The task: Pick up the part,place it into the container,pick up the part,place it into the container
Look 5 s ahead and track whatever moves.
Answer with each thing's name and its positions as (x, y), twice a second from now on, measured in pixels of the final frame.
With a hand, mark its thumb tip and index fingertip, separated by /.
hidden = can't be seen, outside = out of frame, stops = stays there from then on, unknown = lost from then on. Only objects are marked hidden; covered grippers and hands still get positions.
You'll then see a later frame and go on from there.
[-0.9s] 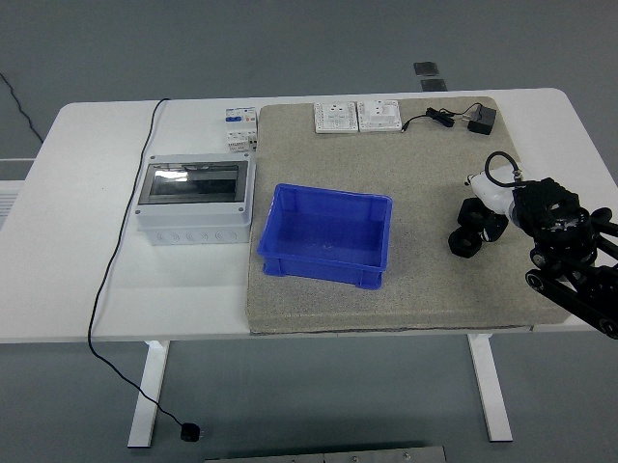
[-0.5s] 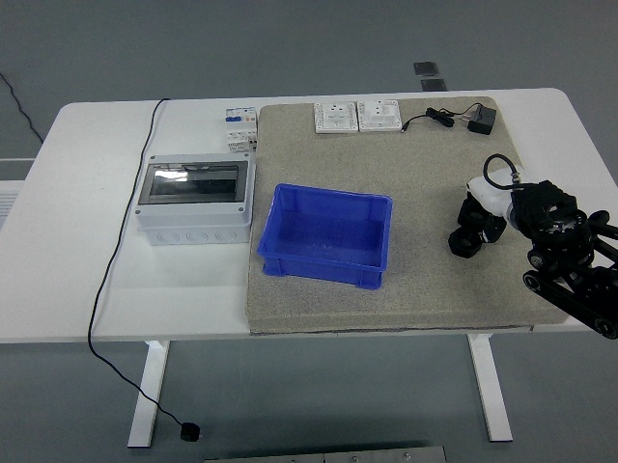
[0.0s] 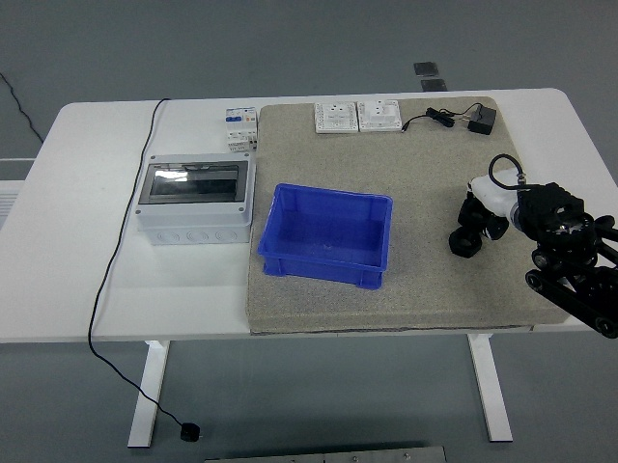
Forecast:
large black hex nut: (474, 213) (432, 190) (361, 195) (337, 227) (348, 238) (357, 239) (362, 239) stops
small black hex nut: (464, 242) (464, 242) (464, 242) hidden hidden hidden (464, 242) (464, 242) (465, 242) (455, 217) (402, 192)
white and black robot hand: (486, 233)/(469, 198) (442, 211)/(429, 172) (374, 216)/(355, 175) (351, 241)/(327, 201) (366, 239)/(347, 199) (423, 232)/(418, 189) (459, 237)/(462, 193) (458, 255)/(460, 213) (456, 261)/(456, 224) (450, 235)/(446, 200) (399, 211)/(391, 174)

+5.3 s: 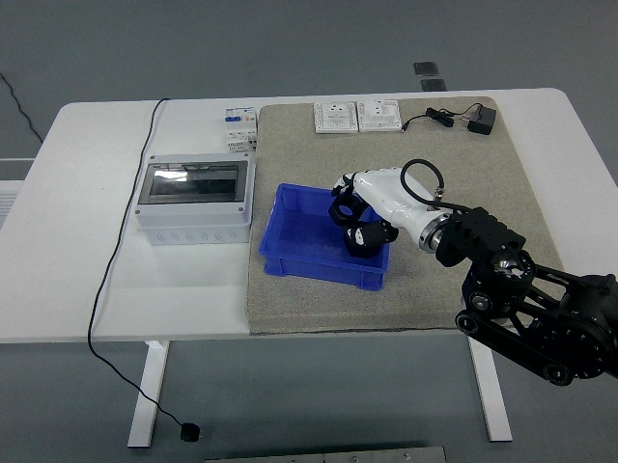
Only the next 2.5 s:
small black hex nut: (347, 209) (355, 232) stops
white and black robot hand: (348, 231)/(333, 193) (352, 236)/(344, 202) (372, 207)/(376, 161) (441, 212)/(430, 174) (531, 109)/(498, 110) (581, 112)/(521, 122)

